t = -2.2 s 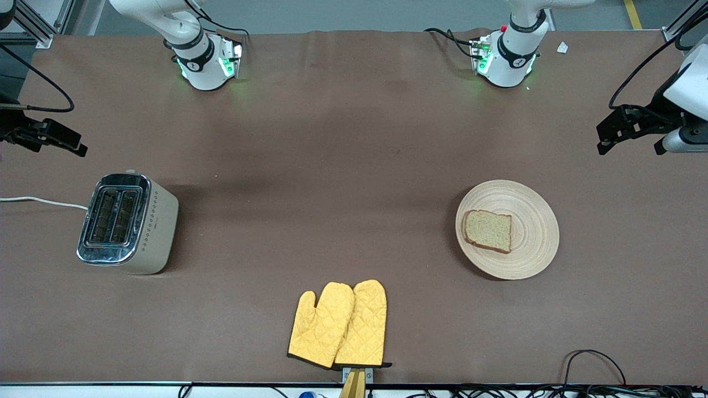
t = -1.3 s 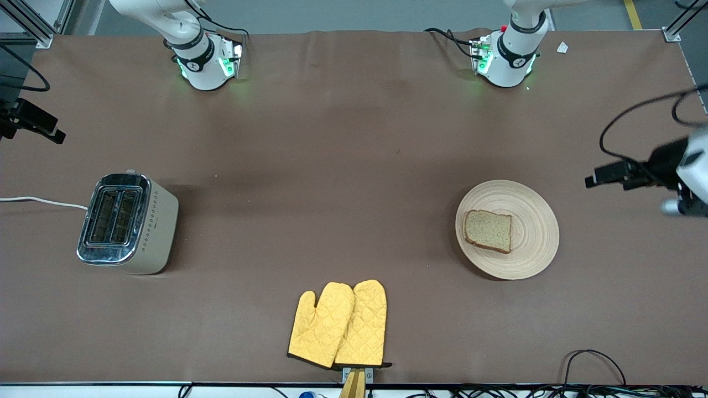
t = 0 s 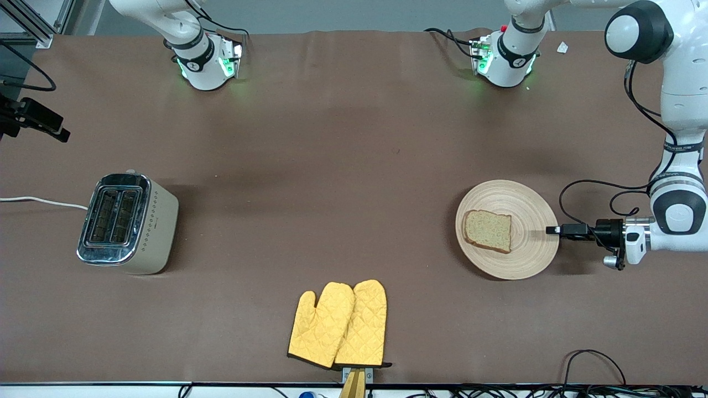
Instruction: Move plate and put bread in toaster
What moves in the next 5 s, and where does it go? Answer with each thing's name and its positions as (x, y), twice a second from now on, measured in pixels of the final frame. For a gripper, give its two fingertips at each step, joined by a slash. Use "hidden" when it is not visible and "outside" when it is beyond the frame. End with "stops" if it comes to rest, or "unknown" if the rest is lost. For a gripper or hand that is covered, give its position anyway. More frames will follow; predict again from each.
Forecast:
round wooden plate: (508, 229) (502, 229) (455, 237) (378, 227) (292, 208) stops
slice of bread: (488, 230) (482, 230) (436, 238) (360, 228) (276, 210) stops
robot's left gripper: (547, 231)/(553, 235) (542, 233)/(543, 235) (514, 242)/(514, 243) (404, 245)/(405, 245) (329, 214)/(331, 215) (330, 223)/(337, 226) (394, 234)/(408, 242) (471, 248)/(488, 258) (530, 262)/(561, 281) (593, 237)/(643, 258) (613, 197)/(668, 202)
robot's right gripper: (20, 133)/(66, 138) (20, 133)/(67, 138) (21, 133)/(68, 138) (31, 141)/(77, 145) (118, 196)/(155, 198) (163, 203)/(196, 206) (206, 197)/(236, 200) (215, 198)/(243, 200) (228, 203)/(246, 205) (238, 205)/(253, 207) (244, 203)/(258, 205)

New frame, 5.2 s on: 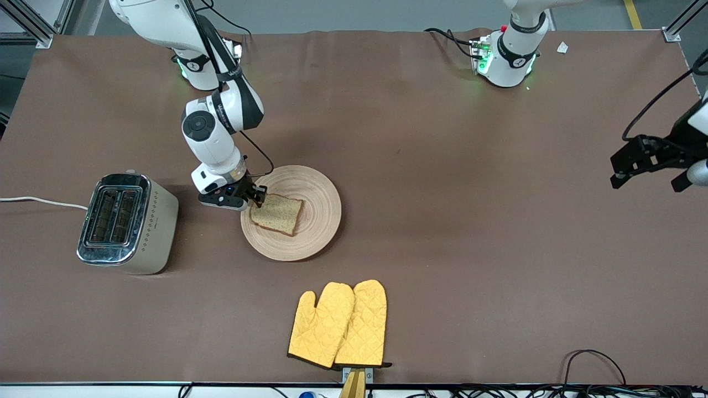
slice of bread: (277, 213) (277, 214) (278, 214) (254, 212) (179, 210) (132, 211) (119, 214) hidden hidden hidden (116, 218)
robot's left gripper: (615, 185)/(671, 188) (593, 163)/(646, 166) (596, 157)/(648, 162) (597, 157)/(649, 162) (587, 155)/(639, 162) (595, 151)/(646, 157) (598, 148)/(647, 152) (597, 149)/(646, 153) (599, 151)/(648, 154) stops
robot's right gripper: (245, 203)/(259, 205) (251, 205)/(261, 207) (257, 206)/(259, 207) (243, 203)/(245, 203) (152, 194)/(154, 195) (84, 197)/(86, 198) (76, 205)/(78, 205) (71, 208)/(73, 208) (76, 216)/(78, 216) (95, 213)/(116, 216) (58, 195)/(105, 207)

